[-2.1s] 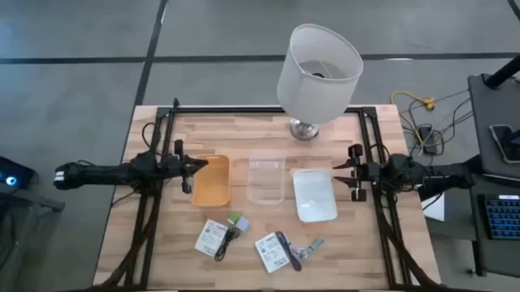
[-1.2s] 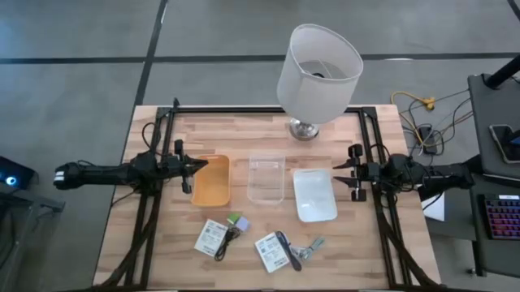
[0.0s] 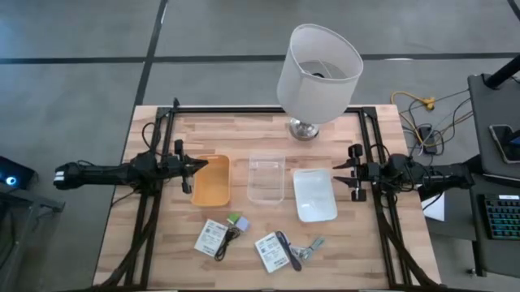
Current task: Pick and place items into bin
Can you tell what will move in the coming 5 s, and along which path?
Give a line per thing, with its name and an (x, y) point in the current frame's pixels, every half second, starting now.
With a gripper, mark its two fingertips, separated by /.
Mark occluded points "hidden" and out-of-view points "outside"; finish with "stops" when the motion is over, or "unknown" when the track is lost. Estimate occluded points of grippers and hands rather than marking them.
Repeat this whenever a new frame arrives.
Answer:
robot's left gripper: (209, 162)/(209, 162) (209, 162)/(209, 162) (209, 162)/(209, 162) (209, 162)/(209, 162) (203, 152)/(203, 152) (187, 134)/(187, 134) (199, 132)/(199, 133) (215, 181)/(216, 187) (195, 219)/(193, 226) (195, 237)/(195, 243) (205, 252)/(206, 259)
robot's right gripper: (331, 177)/(331, 169) (331, 176)/(331, 169) (340, 169)/(339, 162) (341, 163)/(340, 157) (346, 161)/(345, 154) (370, 140)/(367, 135) (346, 140)/(344, 137) (323, 161)/(328, 154) (299, 203)/(299, 190) (270, 225)/(264, 214) (250, 233)/(242, 224)

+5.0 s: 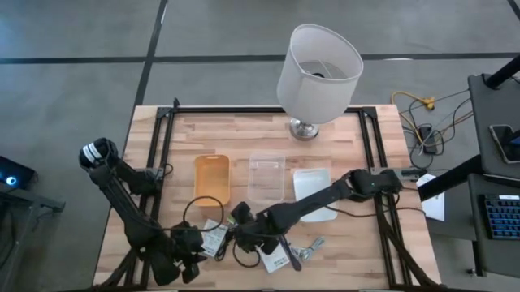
robot's left gripper: (204, 253)/(206, 259) (192, 238)/(194, 244) (190, 231)/(191, 237) (189, 228)/(191, 235) (189, 228)/(191, 234) (192, 227)/(193, 233) (195, 231)/(197, 237) stops
robot's right gripper: (248, 234)/(241, 224) (247, 228)/(239, 220) (248, 229)/(241, 220) (247, 231)/(241, 222) (247, 227)/(244, 216) (261, 190)/(262, 180) (269, 190)/(269, 176) (261, 206)/(261, 192) (250, 217)/(242, 205) (239, 226)/(231, 216) (236, 226)/(227, 217)

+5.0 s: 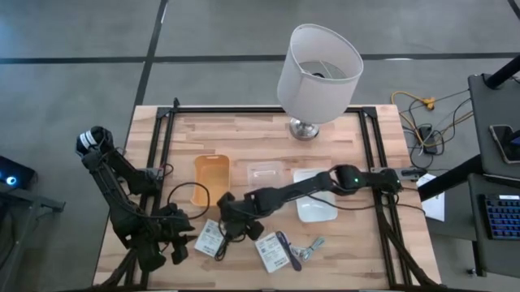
robot's left gripper: (195, 231)/(197, 237) (195, 231)/(197, 237) (195, 231)/(197, 237) (195, 230)/(197, 236) (195, 230)/(197, 236) (195, 231)/(197, 237) (192, 232)/(195, 237) (226, 244)/(226, 251) stops
robot's right gripper: (236, 226)/(227, 216) (239, 224)/(232, 215) (240, 227)/(233, 219) (238, 226)/(234, 220) (248, 205)/(247, 197) (275, 195)/(272, 182) (280, 213)/(278, 197) (305, 261)/(306, 246) (318, 255)/(314, 241) (314, 250)/(309, 241) (312, 248)/(310, 243)

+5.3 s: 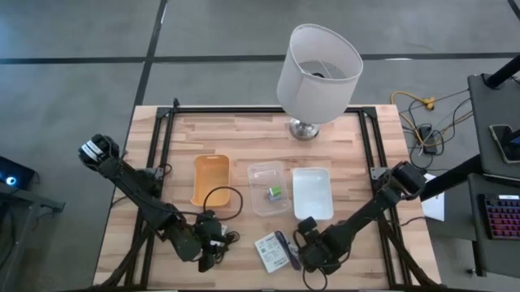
light blue cable bundle: hidden hidden hidden hidden (232, 185) (219, 186) (201, 191) (199, 187) (194, 178) (197, 178) (205, 186)
robot's left gripper: (228, 242)/(229, 249) (229, 240)/(230, 247) (229, 239)/(229, 246) (229, 239)/(230, 245) (229, 214)/(230, 220) (213, 192)/(216, 199) (212, 190)/(215, 200) (208, 192)/(209, 195) (198, 183)/(198, 184) (201, 189)/(201, 189) (205, 192)/(209, 192)
robot's right gripper: (314, 251)/(310, 245) (319, 246)/(316, 239) (326, 251)/(323, 245) (319, 250)/(319, 250) (250, 213)/(250, 212) (216, 190)/(217, 189) (199, 195)/(199, 194) (200, 189)/(201, 189) (225, 188)/(230, 181) (224, 181)/(232, 173) (224, 187)/(232, 178)

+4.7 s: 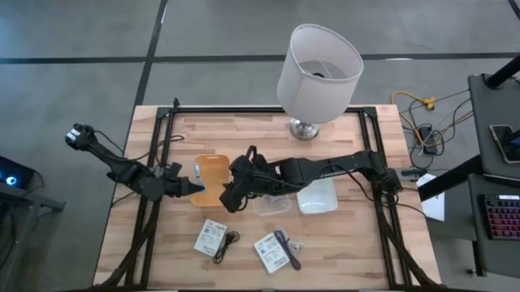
light blue cable bundle: (199, 178) (210, 191) (210, 191) (210, 191) (210, 191) (210, 191) (210, 191) (210, 191) (210, 191) hidden (210, 191)
white cable bundle: (290, 243) (290, 243) (290, 243) hidden hidden hidden hidden hidden (230, 191) (204, 176) (207, 180)
robot's left gripper: (203, 188)/(204, 188) (205, 197)/(210, 198) (206, 221)/(206, 230) (206, 236)/(207, 246) (206, 235)/(207, 245) (205, 233)/(207, 243) (206, 232)/(207, 242) (206, 229)/(207, 239) (204, 213)/(203, 223) (197, 214)/(195, 225) (194, 213)/(192, 223)
robot's right gripper: (224, 184)/(232, 175) (230, 193)/(237, 184) (258, 233)/(255, 221) (286, 241)/(286, 229) (292, 250)/(295, 239) (289, 246)/(292, 235) (286, 233)/(287, 229) (285, 228)/(285, 228) (231, 198)/(231, 197) (198, 185)/(199, 184) (201, 175)/(208, 170)

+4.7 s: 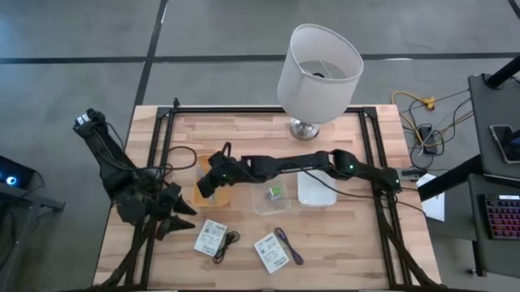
dark purple cable bundle: (289, 246) (289, 246) (289, 246) hidden hidden (290, 245) (291, 243) (250, 215) (216, 189) (209, 181) (213, 180)
robot's left gripper: (196, 214)/(194, 225) (193, 213)/(191, 223) (196, 216)/(195, 227) (196, 219)/(195, 230) (195, 219)/(195, 231) (196, 222)/(195, 232) (197, 222)/(196, 232) (198, 218)/(195, 229) (196, 206)/(195, 218) (192, 196)/(194, 207) (191, 203)/(193, 214)
robot's right gripper: (202, 178)/(204, 177) (207, 179)/(215, 170) (273, 213)/(276, 200) (287, 252)/(294, 241) (289, 251)/(297, 242) (290, 246)/(297, 240) (290, 241)/(292, 238) (251, 224)/(251, 223) (207, 185)/(207, 185) (207, 175)/(209, 174) (218, 197)/(221, 187)

